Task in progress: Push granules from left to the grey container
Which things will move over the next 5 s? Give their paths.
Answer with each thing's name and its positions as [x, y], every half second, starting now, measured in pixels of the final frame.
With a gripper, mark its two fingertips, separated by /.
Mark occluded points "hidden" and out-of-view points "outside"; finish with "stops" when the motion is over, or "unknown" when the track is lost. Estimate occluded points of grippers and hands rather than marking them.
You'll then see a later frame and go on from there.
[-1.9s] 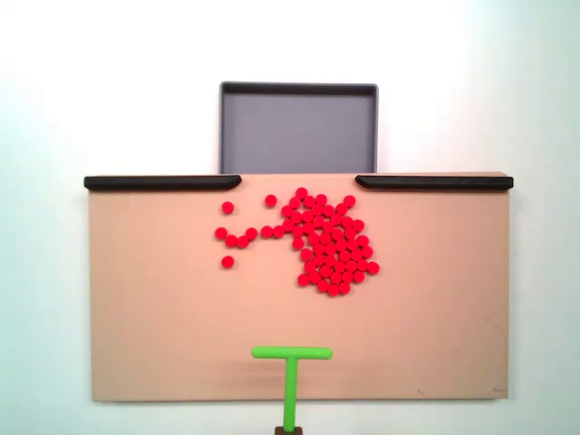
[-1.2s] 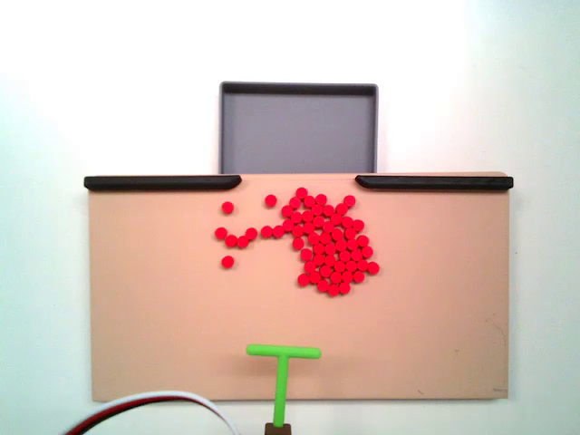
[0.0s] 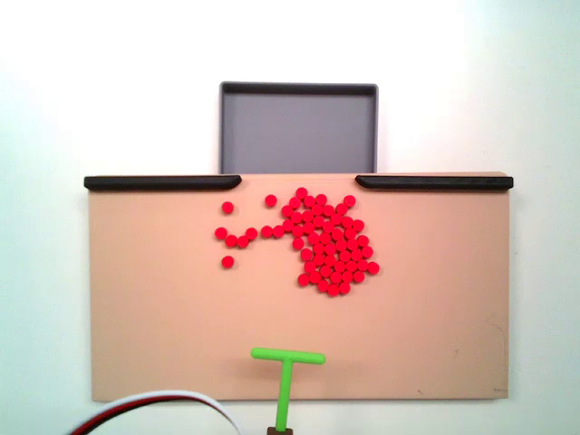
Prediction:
green T-shaped pusher: [286, 384] [280, 384] [267, 383] [236, 382] [187, 354] [141, 298] [134, 262] [151, 260] [163, 254] [167, 241] [172, 234]
gripper: outside outside outside outside [127, 375]/[145, 405] [78, 301]/[87, 334] [74, 259]/[80, 290] [95, 256]/[101, 285] [109, 249]/[114, 277] [114, 235]/[119, 263] [119, 227]/[124, 256]

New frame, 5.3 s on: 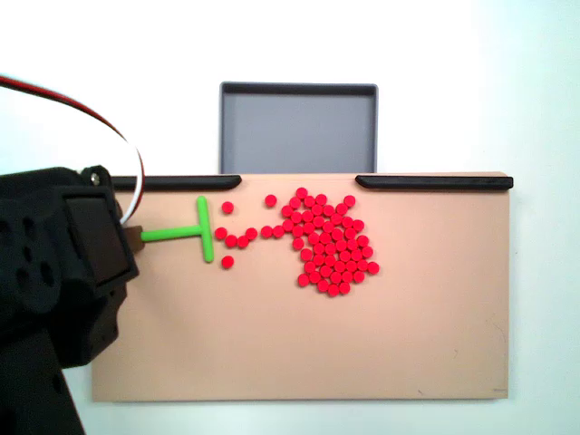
green T-shaped pusher: [172, 234] [184, 230] [195, 226] [203, 224] [228, 214] [232, 210] [235, 205] [239, 201] [246, 193] [252, 185] [256, 174]
gripper: [120, 227]/[124, 256] [133, 223]/[137, 251] [146, 219]/[150, 246] [156, 217]/[160, 244] [188, 208]/[192, 234] [191, 205]/[197, 231] [195, 202]/[202, 228] [200, 199]/[208, 225] [208, 195]/[217, 219] [215, 190]/[227, 213] [221, 184]/[237, 204]

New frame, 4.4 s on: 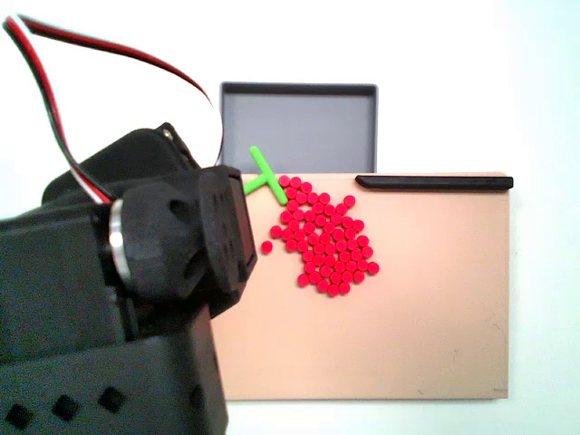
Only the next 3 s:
green T-shaped pusher: [251, 187] [255, 176] [259, 165] [241, 184] [257, 283] [290, 351] [297, 351]
gripper: [214, 191]/[225, 215] [220, 185]/[235, 206] [226, 179]/[245, 197] [202, 224]/[230, 237] [231, 333]/[264, 338] [271, 403]/[307, 403] [278, 403]/[315, 403]

